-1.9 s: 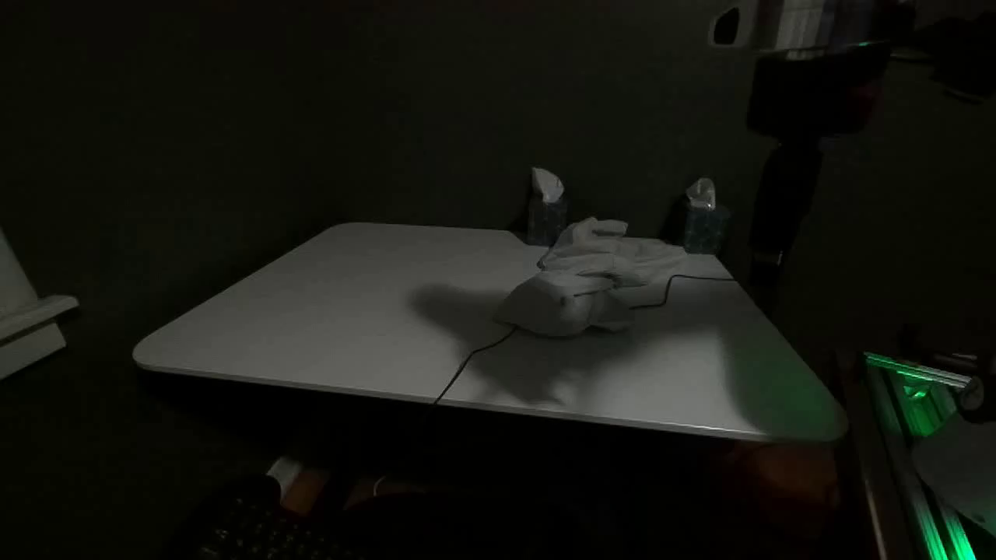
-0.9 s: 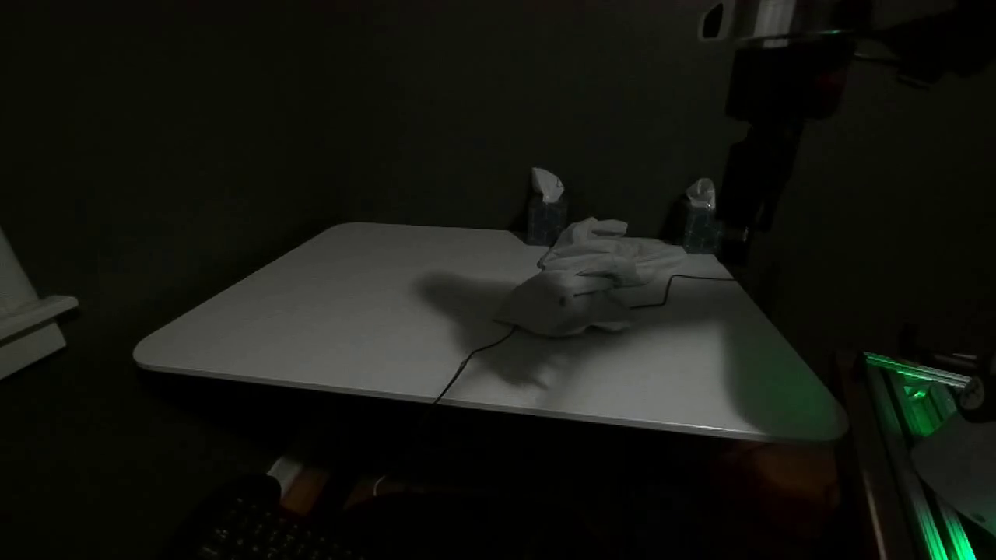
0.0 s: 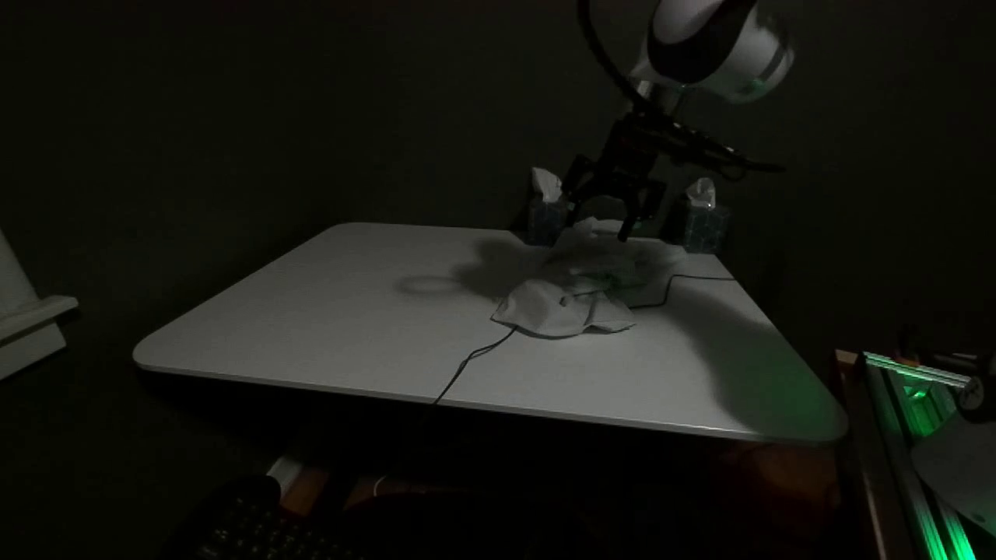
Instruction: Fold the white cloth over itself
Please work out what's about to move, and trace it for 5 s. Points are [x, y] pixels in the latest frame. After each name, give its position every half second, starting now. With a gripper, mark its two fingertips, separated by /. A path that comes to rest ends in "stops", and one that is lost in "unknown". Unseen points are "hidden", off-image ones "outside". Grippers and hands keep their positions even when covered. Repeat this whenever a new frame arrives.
white cloth: [588, 280] [588, 280] [588, 280] [588, 280] [589, 280] [589, 281] [588, 280] [583, 277] [579, 275] [547, 284] [519, 307]
gripper: [620, 240]/[572, 228] [582, 265]/[535, 251] [577, 269]/[531, 254] [582, 274]/[537, 262] [568, 295]/[524, 286] [565, 308]/[524, 302] [564, 320]/[541, 319] [550, 312]/[549, 312] [525, 266]/[523, 265] [493, 222]/[491, 221] [475, 246]/[472, 245]

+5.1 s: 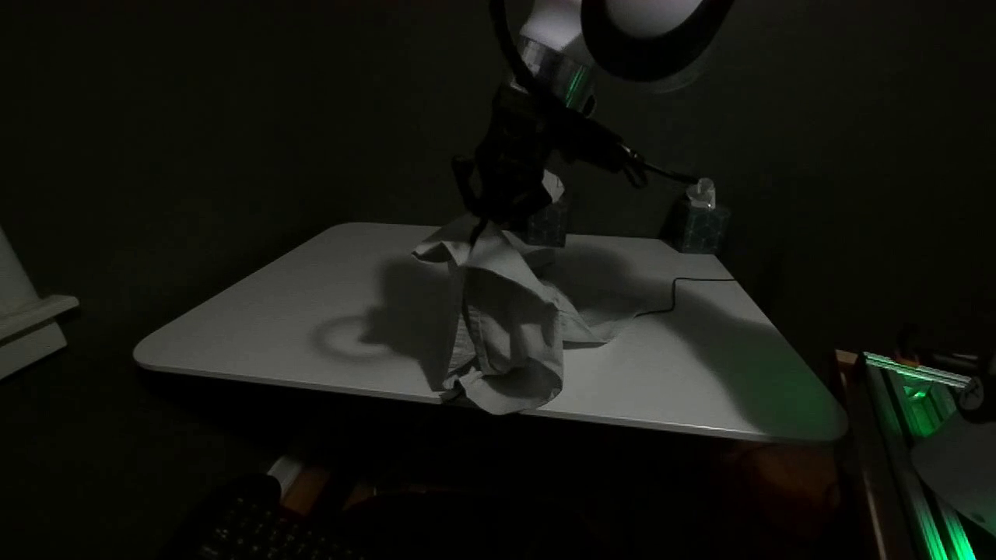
white cloth: [512, 314] [524, 310] [552, 300] [569, 316] [577, 322] stops
gripper: [478, 244]/[475, 244] [524, 213]/[522, 212] [575, 231]/[573, 230] [620, 265]/[619, 265] [624, 277]/[618, 275] [618, 264]/[590, 258] [606, 269]/[560, 268] [604, 286]/[556, 291] [605, 298]/[556, 308] [615, 325]/[573, 348] [619, 334]/[591, 370]

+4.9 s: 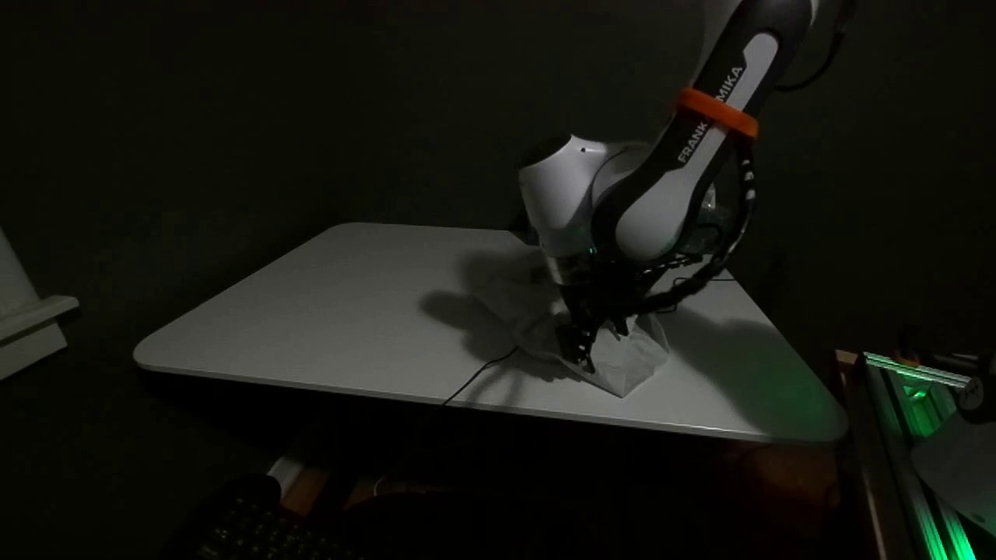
white cloth: [582, 327] [582, 327] [582, 323] [580, 316] [577, 293] [576, 282] [574, 281] [571, 285] [568, 295] stops
gripper: [620, 333]/[590, 368] [606, 351]/[592, 376] [588, 357]/[587, 359] [588, 345]/[587, 346] [589, 237]/[587, 238] [582, 202]/[580, 202] [573, 180]/[572, 181] [537, 196]/[535, 196] [540, 222]/[538, 222] [545, 230]/[535, 233] [545, 194]/[515, 207]

